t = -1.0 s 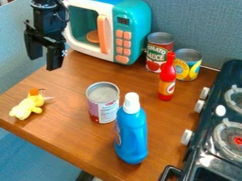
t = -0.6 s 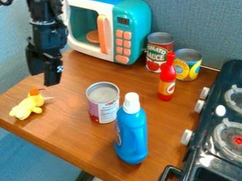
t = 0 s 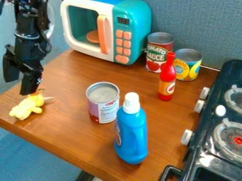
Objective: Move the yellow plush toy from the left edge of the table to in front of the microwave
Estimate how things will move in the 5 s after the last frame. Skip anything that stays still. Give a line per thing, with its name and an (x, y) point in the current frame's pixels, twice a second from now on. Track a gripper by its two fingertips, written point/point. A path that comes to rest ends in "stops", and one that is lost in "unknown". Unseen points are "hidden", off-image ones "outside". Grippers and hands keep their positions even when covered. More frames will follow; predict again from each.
yellow plush toy: (28, 105) (28, 105) (28, 105) (28, 106) (28, 105) (32, 92) (51, 50) (66, 59) (67, 62) (65, 66) (64, 74)
black robot gripper: (12, 80)/(27, 94) (10, 88)/(26, 102) (15, 92)/(31, 106) (19, 98)/(34, 111) (21, 102)/(33, 112) (26, 91)/(35, 97) (44, 48)/(53, 54) (59, 59)/(68, 64) (60, 62)/(68, 67) (59, 65)/(67, 70) (57, 72)/(67, 77)

